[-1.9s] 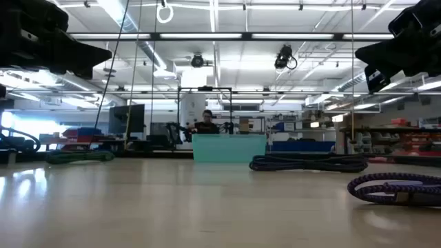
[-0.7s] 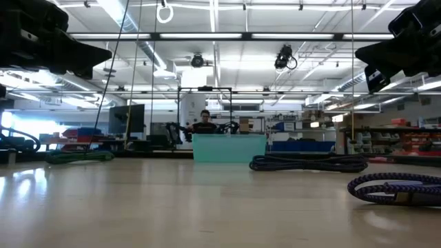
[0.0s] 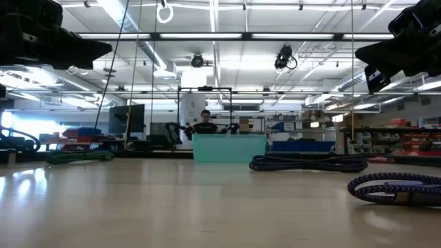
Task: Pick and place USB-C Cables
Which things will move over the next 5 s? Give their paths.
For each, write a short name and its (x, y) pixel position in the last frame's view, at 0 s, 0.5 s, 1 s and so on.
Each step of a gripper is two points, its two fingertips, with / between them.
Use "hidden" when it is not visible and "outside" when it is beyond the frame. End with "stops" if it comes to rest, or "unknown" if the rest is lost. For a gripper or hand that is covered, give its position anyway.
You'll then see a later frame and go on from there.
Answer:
green coiled cable: (80, 157) (80, 157) (80, 157) (80, 157) (80, 157) (81, 157) (82, 157) (83, 157) (119, 138) (177, 91) (216, 95)
robot's left gripper: (111, 49)/(110, 49) (111, 43)/(110, 42) (114, 55)/(113, 51) (90, 87)/(103, 79) (75, 126)/(90, 129) (73, 149)/(88, 154) (81, 157)/(95, 161) (85, 163)/(89, 164) (120, 145)/(121, 145) (184, 89)/(185, 89) (218, 102)/(218, 102)
robot's right gripper: (357, 54)/(355, 55) (357, 30)/(355, 32) (356, 24)/(354, 26) (355, 25)/(353, 27) (355, 31)/(353, 33) (355, 35)/(354, 37) stops

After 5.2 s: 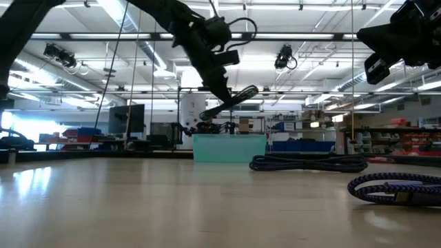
green coiled cable: (229, 103) (228, 114) (227, 125) (226, 149) (226, 154) stops
robot's left gripper: (232, 105)/(232, 105) (228, 121)/(228, 122) (230, 127)/(230, 127) (232, 126)/(232, 126) (227, 111)/(227, 113) (162, 78)/(156, 74) (99, 42)/(80, 31) (11, 121)/outside outside (17, 169)/(13, 169) (180, 107)/(180, 107)
robot's right gripper: (358, 35)/(356, 37) (358, 41)/(357, 43) (359, 42)/(357, 44) (359, 42)/(357, 44) (359, 42)/(357, 44) (359, 43)/(358, 45) (368, 38)/(365, 40) (373, 35)/(371, 37) stops

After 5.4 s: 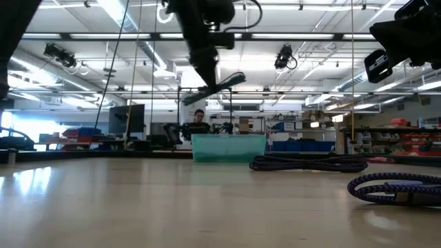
blue-gray coiled cable: (214, 89) (225, 123) (225, 129) (225, 147) (225, 150) stops
dark navy coiled cable: (308, 163) (308, 163) (308, 163) (308, 163) (308, 163) (302, 163) (295, 162) (288, 162) (260, 135) (238, 113) (228, 128)
robot's left gripper: (216, 92)/(216, 92) (226, 125)/(226, 125) (227, 131)/(227, 131) (229, 127)/(230, 129) (261, 100)/(260, 99) (280, 126)/(280, 124) (279, 154)/(279, 154) (268, 170)/(268, 172) (252, 126)/(252, 126) (225, 114)/(225, 114) (217, 134)/(217, 134)
robot's right gripper: (372, 30)/(370, 32) (372, 29)/(369, 31) (370, 31)/(367, 33) (370, 34)/(368, 37) (366, 56)/(364, 58) (365, 60)/(363, 62) (365, 62)/(363, 63) (365, 63)/(363, 64) (367, 62)/(365, 64) (371, 63)/(368, 64) (371, 64)/(369, 66)

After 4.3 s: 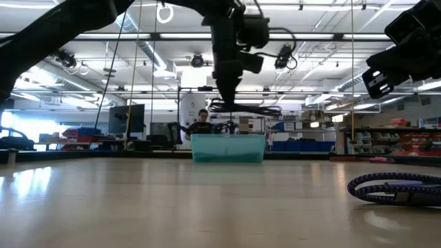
dark navy coiled cable: (244, 109) (229, 118) (227, 143) (223, 146) stops
robot's left gripper: (232, 111)/(232, 111) (219, 120)/(219, 120) (213, 145)/(214, 145) (210, 145)/(211, 146) (234, 95)/(235, 91) (252, 78)/(253, 72) (234, 67)/(235, 61) (220, 70)/(217, 61) (203, 60)/(197, 49) (197, 56)/(192, 46) (201, 49)/(196, 40)
robot's right gripper: (370, 62)/(367, 64) (371, 63)/(368, 65) (371, 64)/(369, 66) (369, 64)/(367, 66) (351, 76)/(350, 77) (326, 79)/(326, 80) (317, 104)/(318, 105) (348, 139)/(350, 138) (355, 152)/(356, 150) (354, 157)/(354, 154) (356, 161)/(355, 158)

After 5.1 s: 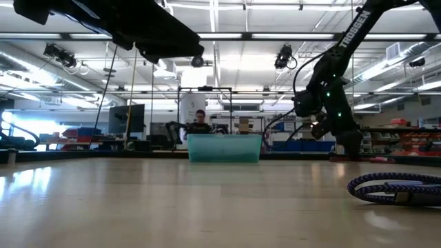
red coiled cable: (362, 159) (363, 159) (303, 116) (248, 118) (232, 133) (227, 142) stops
purple braided cable: (398, 189) (398, 189) (398, 189) (398, 189) (398, 189) (398, 189) (398, 189) (398, 189) (398, 189) (398, 189) (363, 159)
robot's left gripper: (202, 50)/(198, 41) (202, 53)/(198, 44) (201, 57)/(198, 49) (190, 51)/(186, 43) (173, 63)/(169, 56) (175, 60)/(171, 53) (173, 64)/(169, 57) (173, 65)/(169, 59) (174, 61)/(171, 54) stops
robot's right gripper: (356, 161)/(355, 158) (356, 159)/(356, 159) (299, 111)/(299, 111) (234, 108)/(234, 108) (226, 129)/(226, 129) (223, 134)/(222, 132) (258, 93)/(257, 95) (309, 36)/(301, 46) outside/(426, 102) outside outside

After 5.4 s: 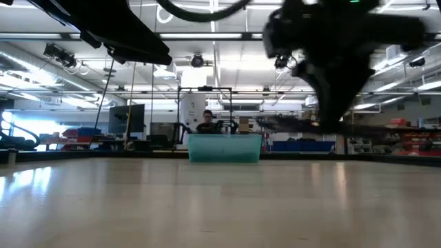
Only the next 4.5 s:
purple braided cable: (328, 130) (285, 134) (242, 139) (225, 141) stops
robot's right gripper: (327, 135)/(326, 135) (249, 104)/(249, 104) (219, 119)/(219, 119) (225, 138)/(224, 138) (227, 135)/(227, 133) (235, 136)/(236, 134) (240, 137)/(240, 136) (233, 124)/(232, 124) (228, 130)/(228, 131) (239, 145)/(238, 146)

